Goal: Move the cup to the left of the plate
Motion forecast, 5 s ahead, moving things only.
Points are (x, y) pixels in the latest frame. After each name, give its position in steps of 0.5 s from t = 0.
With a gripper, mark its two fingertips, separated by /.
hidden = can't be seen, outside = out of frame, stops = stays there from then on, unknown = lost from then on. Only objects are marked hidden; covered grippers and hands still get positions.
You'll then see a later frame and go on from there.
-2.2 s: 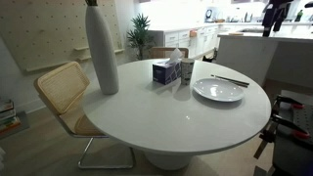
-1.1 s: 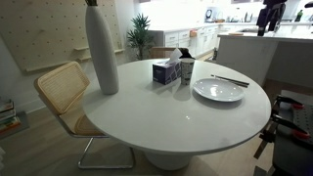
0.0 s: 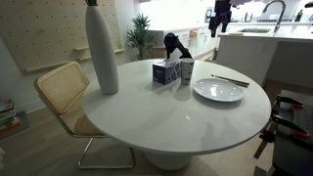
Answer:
gripper: (222, 33)/(213, 37) (211, 35)/(202, 40) (202, 35)/(194, 40) (186, 46)/(177, 52) (179, 49)/(169, 54) (178, 51)/(168, 57) (180, 53)/(169, 58) (185, 53)/(173, 58) (191, 54)/(180, 59) (188, 57)/(177, 61) (188, 60)/(177, 64)

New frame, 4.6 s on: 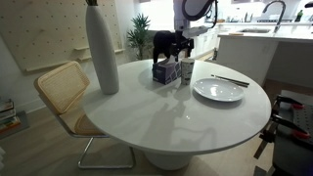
patterned paper cup: (187, 71) (187, 71) (187, 71) (187, 71) (187, 70) (185, 67) (185, 62) (189, 58) (196, 57) (197, 63) (197, 67)
gripper: (188, 57)/(177, 62) (188, 60)/(178, 64) (188, 62)/(180, 67) (187, 65)/(181, 68) (183, 66)/(182, 66) (181, 64)/(181, 64) (179, 57)/(179, 57) (184, 52)/(183, 52) (192, 52)/(191, 53) (192, 59)/(192, 60) (190, 64)/(190, 64)

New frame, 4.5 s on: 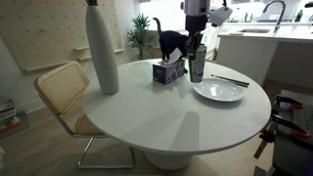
patterned paper cup: (197, 63) (197, 68) (197, 72) (197, 77) (201, 83) (202, 88) (202, 91) (203, 93) stops
gripper: (192, 60)/(192, 60) (190, 64)/(190, 65) (189, 70)/(189, 70) (192, 73)/(192, 73) (196, 80)/(195, 80) (197, 86)/(197, 86) (197, 88)/(197, 88) (199, 85)/(196, 91) (200, 81)/(194, 91) (200, 76)/(193, 86) (202, 56)/(194, 65)

